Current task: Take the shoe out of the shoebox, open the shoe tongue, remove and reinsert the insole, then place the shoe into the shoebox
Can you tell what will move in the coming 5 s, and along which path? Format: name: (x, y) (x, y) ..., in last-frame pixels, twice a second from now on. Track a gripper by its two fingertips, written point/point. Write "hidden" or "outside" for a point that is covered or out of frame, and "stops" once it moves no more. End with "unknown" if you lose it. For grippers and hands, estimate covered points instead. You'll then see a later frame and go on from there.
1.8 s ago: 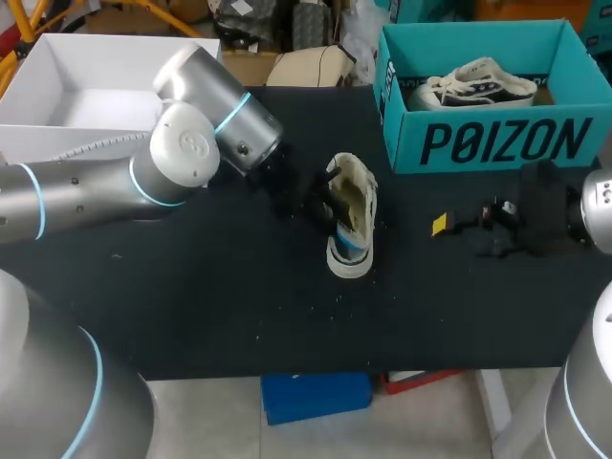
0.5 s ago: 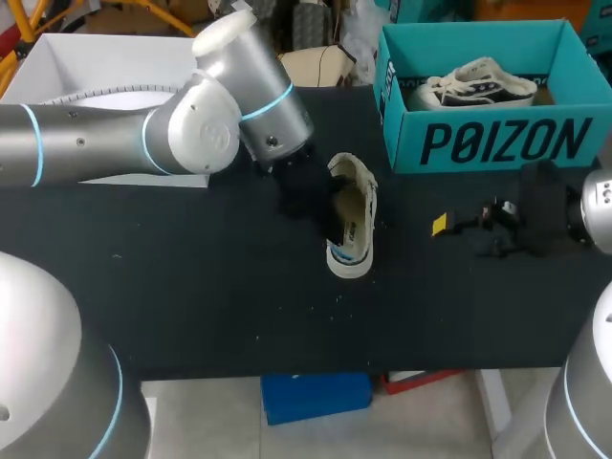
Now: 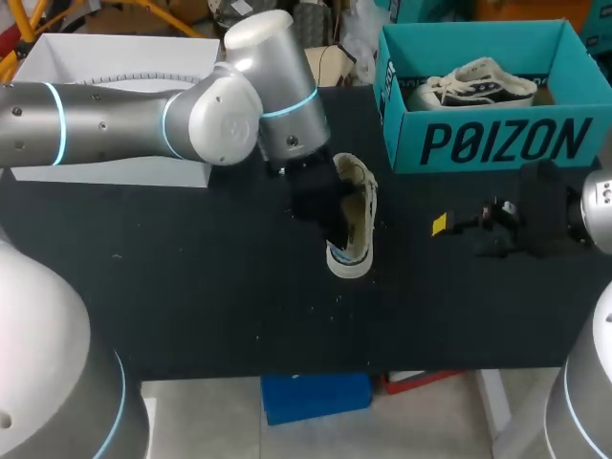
robot's left gripper: (342, 249)/(342, 249) (337, 242)/(337, 242) (332, 243)/(332, 243) (339, 249)/(339, 249) (348, 251)/(348, 251) (360, 251)/(360, 251) (334, 179)/(334, 179) (327, 134)/(327, 134) (342, 164)/(342, 164) (341, 194)/(341, 194) (348, 198)/(346, 199)

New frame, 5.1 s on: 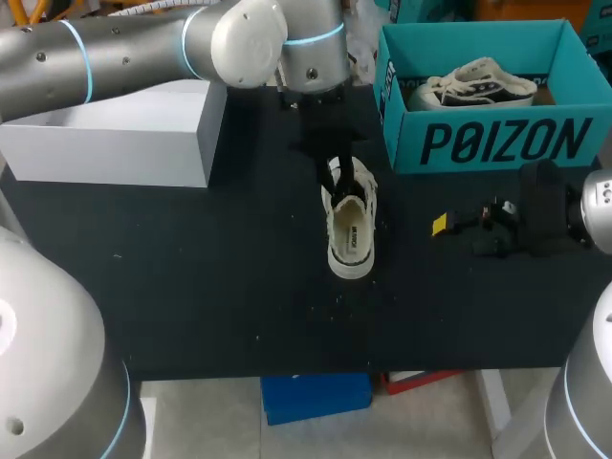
black and white canvas sneaker: (349, 216) (349, 216) (349, 216) (349, 216) (348, 216) (347, 194) (340, 152) (265, 96) (153, 85) (106, 83) (77, 80)
white insole with blue underside: (350, 225) (350, 225) (350, 225) (350, 225) (349, 224) (348, 201) (342, 158) (267, 102) (156, 90) (110, 87) (81, 84)
robot's left gripper: (346, 193)/(338, 194) (336, 185)/(313, 186) (339, 198)/(318, 199) (335, 217)/(317, 217) (330, 222)/(318, 223) (333, 213)/(331, 213) (324, 150)/(322, 150) (252, 88)/(250, 89) (138, 93)/(136, 94) (59, 90)/(58, 91) (53, 90)/(52, 91)

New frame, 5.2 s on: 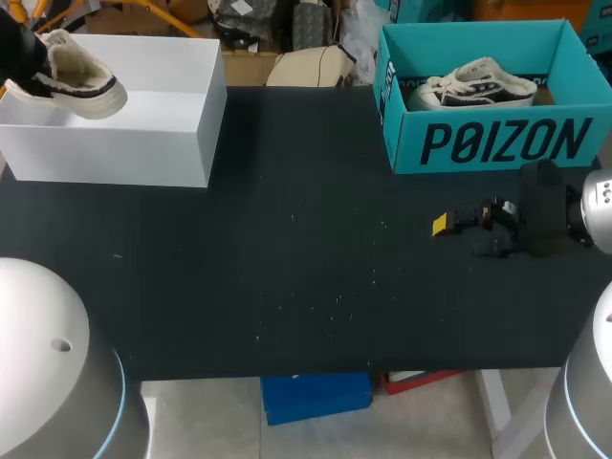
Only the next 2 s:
black and white canvas sneaker: (65, 78) (61, 87) (72, 90) (92, 104) (105, 117)
robot's left gripper: (53, 91)/(52, 93) (57, 98)/(56, 99) (72, 98)/(71, 99) (91, 109)/(91, 111) (109, 131)/(108, 132)

